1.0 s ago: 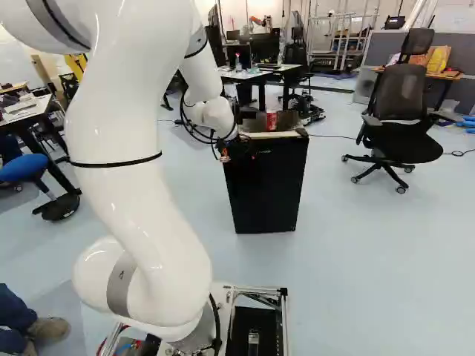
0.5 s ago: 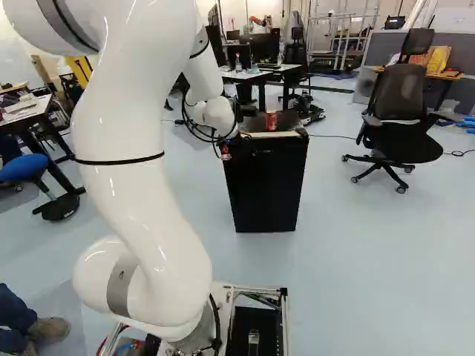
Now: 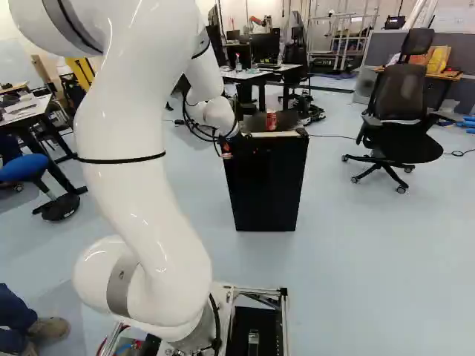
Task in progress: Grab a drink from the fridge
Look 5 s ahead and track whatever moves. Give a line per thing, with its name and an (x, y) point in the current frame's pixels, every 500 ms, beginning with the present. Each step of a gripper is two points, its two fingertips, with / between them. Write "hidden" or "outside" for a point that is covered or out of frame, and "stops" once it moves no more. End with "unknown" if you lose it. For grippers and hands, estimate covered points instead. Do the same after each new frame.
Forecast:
robot gripper: (238, 143)/(255, 148) (235, 145)/(253, 149) (232, 143)/(251, 148) (237, 134)/(256, 139) (243, 123)/(263, 128) (251, 118)/(270, 122) (257, 116)/(275, 120) (261, 116)/(279, 119) (264, 117)/(281, 120) stops

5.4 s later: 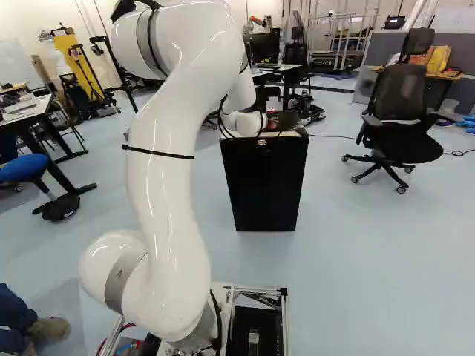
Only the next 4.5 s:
red soda can: (272, 119) (272, 113) (272, 111) (271, 110) (263, 112) (253, 117) (241, 128) (230, 141) (222, 154) (218, 161)
robot gripper: (266, 116)/(278, 119) (267, 111)/(278, 113) (267, 108)/(278, 111) (266, 107)/(277, 110) (258, 109)/(269, 112) (248, 115)/(259, 117) (235, 125)/(248, 128) (224, 138)/(238, 141) (215, 150)/(231, 154) (212, 157)/(227, 161)

